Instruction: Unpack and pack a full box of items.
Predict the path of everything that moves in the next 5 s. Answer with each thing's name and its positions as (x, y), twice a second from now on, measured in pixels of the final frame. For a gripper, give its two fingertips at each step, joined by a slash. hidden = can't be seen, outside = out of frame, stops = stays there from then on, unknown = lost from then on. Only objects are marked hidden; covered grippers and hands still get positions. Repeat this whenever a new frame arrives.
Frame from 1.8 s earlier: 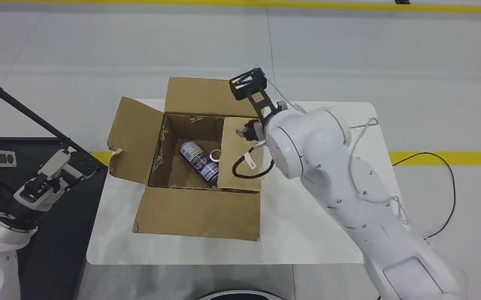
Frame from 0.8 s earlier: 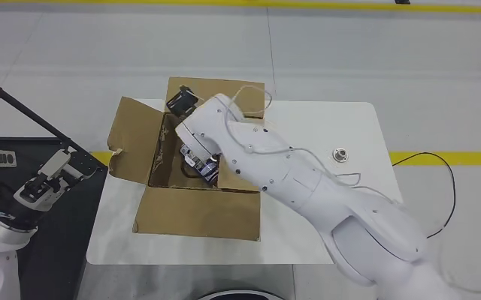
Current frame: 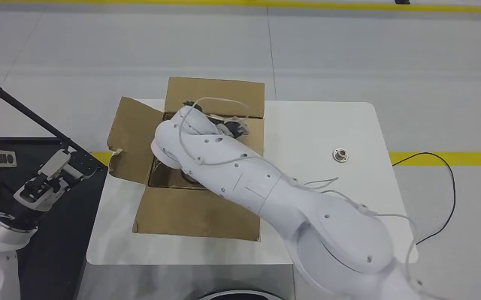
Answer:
cardboard box: (201, 157) (201, 157) (204, 156) (206, 154) (208, 153) stops
robot's left gripper: (89, 157)/(63, 153) (89, 157)/(63, 153) (89, 157)/(63, 153) (89, 157)/(63, 153) (89, 157)/(63, 153) (89, 157)/(63, 153) (89, 157)/(63, 153) (89, 157)/(63, 153) (89, 157)/(63, 153) (93, 152)/(63, 154) (143, 147)/(140, 144)
robot's right gripper: (214, 155)/(246, 121) (219, 151)/(252, 119) (222, 143)/(256, 110) (225, 135)/(260, 101) (230, 125)/(268, 93) (233, 119)/(273, 90) (233, 119)/(273, 89) (234, 118)/(275, 89) (233, 112)/(275, 84) (214, 99)/(259, 72) (248, 109)/(299, 81)

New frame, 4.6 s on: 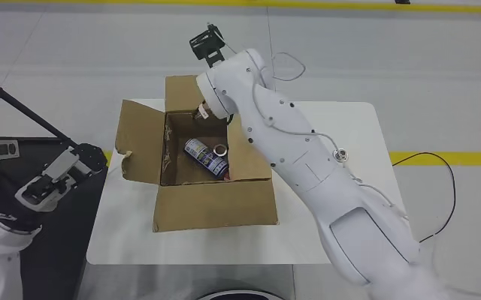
robot's left gripper: (99, 150)/(70, 155) (156, 148)/(159, 144) (179, 158)/(192, 155) (214, 147)/(237, 133) (222, 152)/(247, 139) (230, 155)/(255, 141) (231, 151)/(254, 139) (237, 150)/(261, 140) (263, 147)/(287, 140) (275, 157)/(307, 152) (275, 144)/(305, 137)
robot's right gripper: (212, 95)/(259, 68) (255, 111)/(305, 83) (259, 116)/(307, 91) (278, 138)/(313, 118) (276, 154)/(306, 138) (267, 172)/(295, 151) (259, 182)/(284, 156) (260, 181)/(285, 154) (295, 161)/(331, 143) (311, 165)/(351, 150) (309, 163)/(349, 148)

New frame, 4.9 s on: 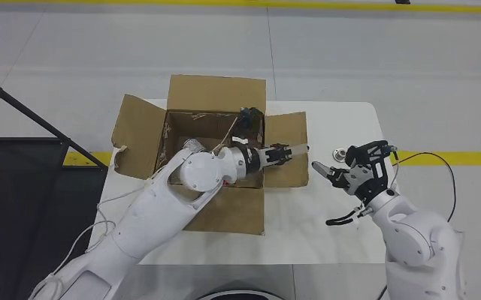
robot's left gripper: (276, 154)/(309, 148) (225, 116)/(237, 114) (68, 101)/(9, 89) (41, 122)/outside stops
robot's right gripper: (310, 165)/(350, 150) (303, 151)/(346, 133) (279, 138)/(324, 112) (239, 133)/(282, 103) (224, 135)/(266, 104) (202, 136)/(242, 110) (193, 147)/(231, 124) (192, 156)/(228, 134) (188, 171)/(224, 150) (190, 174)/(225, 151) (195, 175)/(221, 158)

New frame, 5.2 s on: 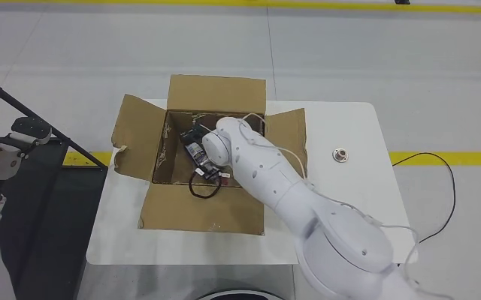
spray can with red cap: (206, 162) (200, 154) (212, 158) (216, 164) (212, 168) stops
robot's right gripper: (199, 174)/(218, 162) (199, 164)/(212, 155) (211, 165)/(224, 155) (212, 171)/(238, 152) (203, 176)/(235, 150) (203, 182)/(227, 160) stops

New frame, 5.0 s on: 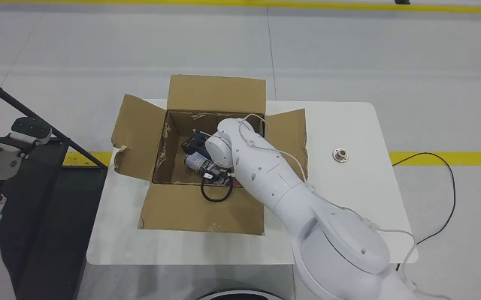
spray can with red cap: (210, 169) (210, 168) (210, 168) (210, 169) (209, 168) (201, 160) (227, 151) (278, 143) (330, 135) (353, 137) (359, 146)
robot's left gripper: (41, 122)/outside (42, 123)/outside (94, 152)/(64, 147) (68, 147)/(34, 148) (55, 148)/(17, 149) stops
robot's right gripper: (205, 183)/(227, 163) (204, 183)/(227, 163) (198, 183)/(227, 154) (198, 187)/(226, 158) (205, 185)/(222, 167) (196, 172)/(211, 156) (207, 168)/(225, 148) (257, 152)/(284, 134) (326, 139)/(361, 133) (329, 140)/(363, 135) (346, 149)/(373, 150)

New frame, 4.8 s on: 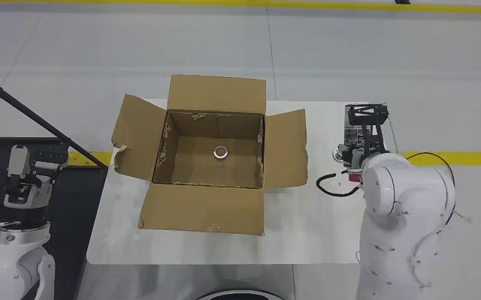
spray can with red cap: (356, 142) (362, 152) (363, 164) (360, 169) stops
robot's left gripper: (55, 148)/(17, 149) (55, 148)/(17, 149) (55, 148)/(17, 149) (55, 148)/(17, 149) (55, 148)/(17, 149) (55, 148)/(17, 149) (50, 148)/(24, 146) (43, 149)/(32, 147) (54, 145)/(47, 145) (48, 150)/(39, 147) (48, 150)/(39, 147)
robot's right gripper: (340, 146)/(370, 145) (348, 155)/(371, 158) (350, 166)/(372, 170) (347, 171)/(369, 174) (342, 166)/(382, 171) (340, 161)/(383, 165) (330, 138)/(382, 135) (303, 127)/(357, 116) (262, 123)/(312, 103) (202, 139)/(240, 113) (206, 147)/(234, 133)

